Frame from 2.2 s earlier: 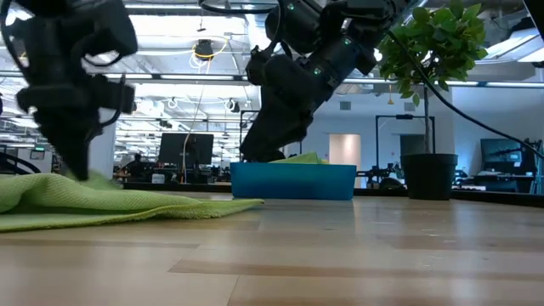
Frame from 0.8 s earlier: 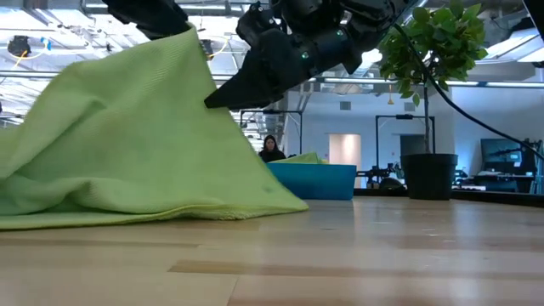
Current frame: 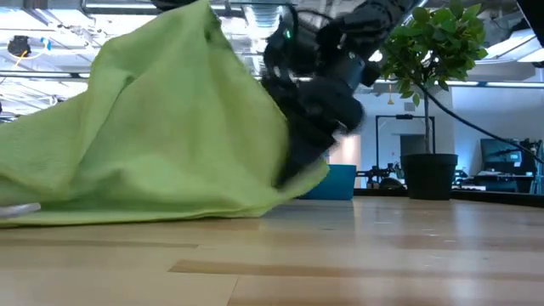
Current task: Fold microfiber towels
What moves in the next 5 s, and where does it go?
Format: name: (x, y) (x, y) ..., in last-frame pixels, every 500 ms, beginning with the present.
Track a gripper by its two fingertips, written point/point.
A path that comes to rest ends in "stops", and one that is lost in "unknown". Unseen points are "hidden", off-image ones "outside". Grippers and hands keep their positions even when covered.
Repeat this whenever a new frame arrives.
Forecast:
green microfiber towel: (163, 138) (166, 143) (174, 148) (234, 136) (253, 118) (248, 147) (238, 187) (236, 185) (244, 188) (247, 195) (248, 199)
robot's left gripper: (203, 5)/(203, 5) (189, 15)/(189, 15) (179, 31)/(179, 31) (193, 38)/(193, 38) (198, 11)/(198, 11) (119, 65)/(119, 65) (43, 172)/(43, 172) (118, 161)/(118, 161) (147, 161)/(147, 161) (151, 165)/(151, 167) (138, 168)/(131, 173)
robot's right gripper: (276, 185)/(267, 190) (296, 200)/(288, 203) (294, 152)/(293, 153) (310, 97)/(310, 97) (349, 69)/(349, 69) (398, 133)/(397, 133) (415, 187)/(414, 187) (358, 176)/(358, 175) (339, 178)/(339, 178) (335, 180)/(334, 176) (322, 145)/(323, 139)

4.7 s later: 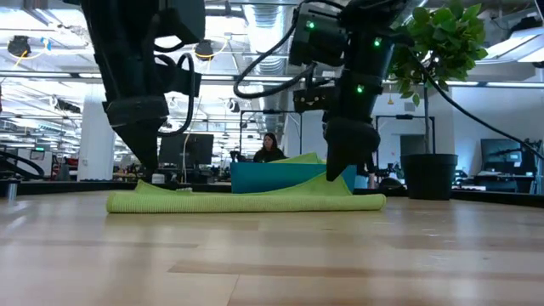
green microfiber towel: (248, 198) (248, 199) (248, 199) (253, 198) (262, 193) (286, 192) (320, 191) (335, 190) (338, 193) stops
robot's left gripper: (151, 165)/(152, 170) (137, 165)/(123, 168) (145, 189)/(133, 198) (127, 206)/(120, 213) (180, 159)/(180, 159) (281, 144)/(281, 144) (334, 141)/(334, 141) (363, 144)/(363, 144) (364, 164)/(365, 166) (356, 152)/(360, 164) (317, 181)/(311, 191)
robot's right gripper: (330, 180)/(329, 173) (324, 123)/(323, 120) (334, 110)/(329, 108) (339, 112)/(334, 111) (355, 111)/(349, 109) (373, 90)/(367, 89) (383, 71)/(377, 73) (397, 82)/(390, 83) (396, 80)/(390, 81) (396, 80)/(390, 81) (402, 75)/(394, 77)

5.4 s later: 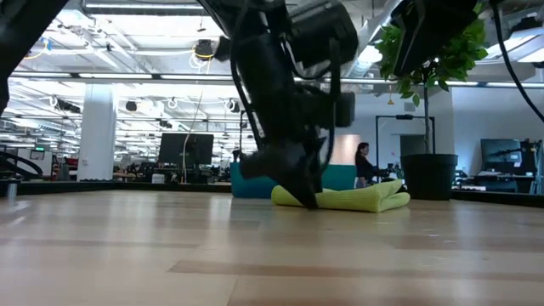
green microfiber towel: (340, 196) (340, 195) (322, 166) (316, 156) (300, 153) (296, 153) (298, 155) stops
robot's left gripper: (317, 197)/(311, 209) (312, 205)/(311, 206) (301, 140)/(301, 140) (295, 131)/(295, 131) (281, 126)/(281, 126) (278, 145)/(279, 145) (269, 142)/(275, 144) (260, 112)/(266, 115) (227, 72)/(231, 71) (186, 60)/(189, 59) (177, 67)/(179, 68)
robot's right gripper: (406, 72)/(396, 74) (407, 73)/(398, 75) (407, 75)/(398, 75) (406, 75)/(397, 75) (406, 75)/(397, 75) (404, 75)/(396, 76) (397, 80)/(391, 80) (372, 92)/(370, 91) (328, 85)/(326, 87) (293, 118)/(293, 116) (284, 132)/(286, 130)

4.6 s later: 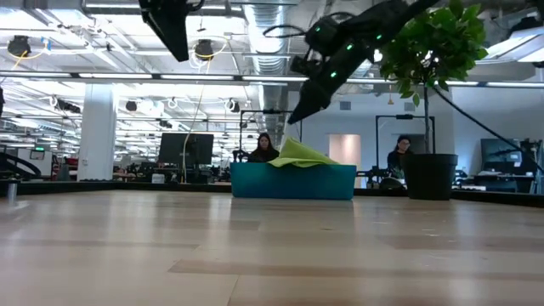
potted plant: (431, 100) (431, 100) (431, 100) (431, 100) (431, 100) (431, 100) (436, 99) (446, 97) (449, 97) (440, 99) (441, 99)
robot's left gripper: (183, 62)/(186, 61) (177, 67)/(179, 68) (177, 67)/(179, 68) (177, 67)/(179, 68) (177, 67)/(179, 68) (177, 67)/(179, 68) (171, 69)/(171, 73) (153, 66)/(153, 66) (147, 35)/(147, 35) (145, 39)/(145, 39) (141, 47)/(141, 47)
robot's right gripper: (289, 123)/(290, 121) (284, 133)/(286, 131) (291, 140)/(292, 138) (298, 138)/(298, 138) (306, 140)/(306, 139) (305, 141)/(308, 138) (316, 104)/(318, 103) (327, 20)/(327, 21) outside (303, 62)/(303, 62) (321, 72)/(321, 72)

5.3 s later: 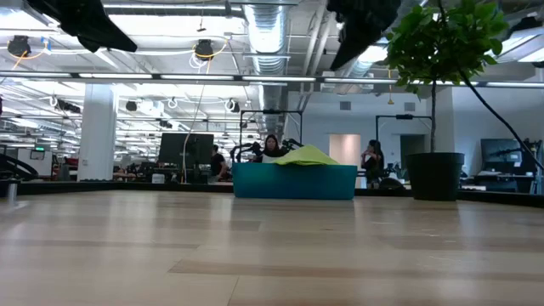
robot's left gripper: (138, 51)/(138, 51) (135, 55)/(135, 55) (135, 28)/(135, 28) (134, 45)/(134, 45) (136, 55)/(136, 55) (141, 83)/(141, 83) stops
robot's right gripper: (332, 68)/(332, 68) (351, 70)/(350, 70) (379, 37)/(379, 38) (395, 64)/(395, 64) (408, 80)/(408, 80) (412, 93)/(411, 93) (421, 127)/(421, 127) stops

